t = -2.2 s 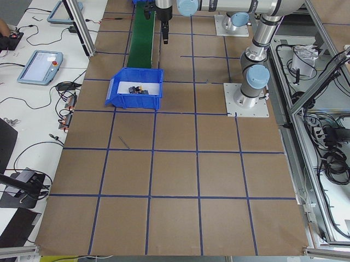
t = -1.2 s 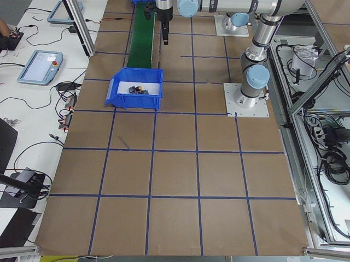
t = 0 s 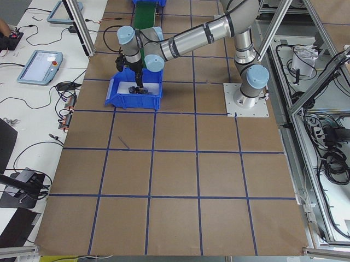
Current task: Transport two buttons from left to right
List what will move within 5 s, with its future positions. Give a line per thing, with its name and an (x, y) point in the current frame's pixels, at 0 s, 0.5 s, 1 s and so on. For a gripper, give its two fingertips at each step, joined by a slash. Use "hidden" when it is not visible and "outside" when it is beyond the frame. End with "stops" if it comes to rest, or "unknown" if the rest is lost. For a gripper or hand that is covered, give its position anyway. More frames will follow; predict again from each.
robot's left gripper: (142, 87)/(142, 76) (137, 94)/(137, 83) (137, 95)/(137, 84) (137, 94)/(137, 85) (137, 93)/(137, 86) (137, 91)/(137, 84) (136, 90)/(136, 83) (136, 91)/(136, 84) (136, 92)/(136, 83) (135, 91)/(136, 81) (138, 90)/(139, 81)

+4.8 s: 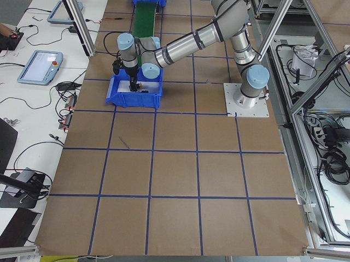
red-capped push button: (143, 92) (143, 92) (143, 92) (143, 92) (143, 92) (143, 87) (143, 79) (140, 66) (139, 57) stops
robot's left gripper: (137, 90)/(137, 79) (140, 93)/(141, 83) (141, 94)/(144, 86) (142, 95)/(145, 87) (142, 98)/(145, 90) (143, 98)/(144, 92) (143, 85)/(144, 80) (142, 62)/(142, 57) (138, 61)/(139, 56) (140, 64)/(141, 58) (140, 55)/(142, 45)

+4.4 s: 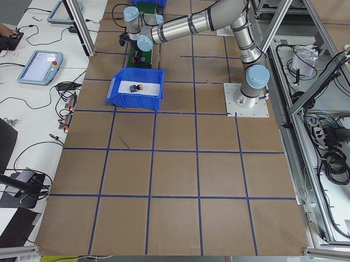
yellow-capped push button: (136, 88) (136, 88) (136, 88) (136, 88) (136, 89) (136, 89) (135, 89) (135, 89) (135, 86) (136, 77) (138, 68)
robot's left gripper: (140, 64)/(141, 59) (140, 56)/(143, 46) (134, 64)/(134, 52) (134, 82)/(133, 69) (136, 96)/(134, 84) (136, 97)/(134, 84) (136, 96)/(135, 84) (136, 92)/(136, 87) (138, 83)/(137, 78) (142, 61)/(142, 56) (135, 61)/(137, 57)

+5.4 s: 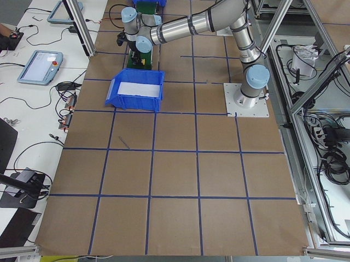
red-capped push button: hidden hidden (141, 44) (141, 43) (141, 42) (141, 41) (141, 39) (141, 38) (141, 37) stops
yellow-capped push button: (138, 61) (139, 60) (140, 59) (140, 58) (140, 57) (140, 55) (140, 54) (140, 53) (140, 51) stops
robot's left gripper: (138, 64)/(139, 60) (137, 63)/(141, 55) (137, 60)/(140, 51) (151, 46)/(154, 36) (160, 43)/(163, 34) (167, 44)/(170, 34) (171, 45)/(173, 35) stops

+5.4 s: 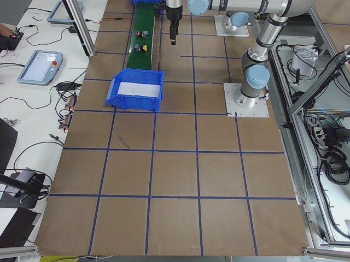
red-capped push button: (142, 34) (142, 33) (142, 31) (142, 30) (142, 29) (143, 28) (143, 27) (143, 26) (143, 25) (143, 23) (143, 22)
yellow-capped push button: (141, 48) (141, 46) (141, 45) (141, 44) (141, 43) (142, 41) (142, 40) (142, 39) (142, 38) (142, 37) (142, 35)
robot's right gripper: outside outside (155, 5)/outside (149, 15)/(151, 9) (148, 20)/(151, 13) (148, 23)/(151, 17) (148, 23)/(151, 18) (148, 24)/(151, 18) (148, 26)/(151, 20) (148, 27)/(150, 22) (147, 26)/(148, 22)

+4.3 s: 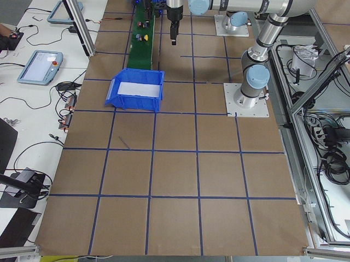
yellow-capped push button: (142, 38) (142, 36) (142, 34) (142, 33) (143, 32) (143, 31) (143, 30) (143, 29) stops
robot's left gripper: (174, 45)/(176, 36) (174, 45)/(176, 36) (174, 45)/(176, 36) (174, 45)/(176, 36) (174, 45)/(176, 36) (174, 45)/(176, 36) (174, 45)/(176, 36) (174, 45)/(176, 36) (169, 45)/(171, 36) (163, 43)/(165, 33) (164, 42)/(166, 32)
robot's right gripper: (148, 26)/(151, 21) (147, 26)/(149, 22) (146, 24)/(147, 21) (142, 15)/(143, 12) outside outside outside outside outside outside outside

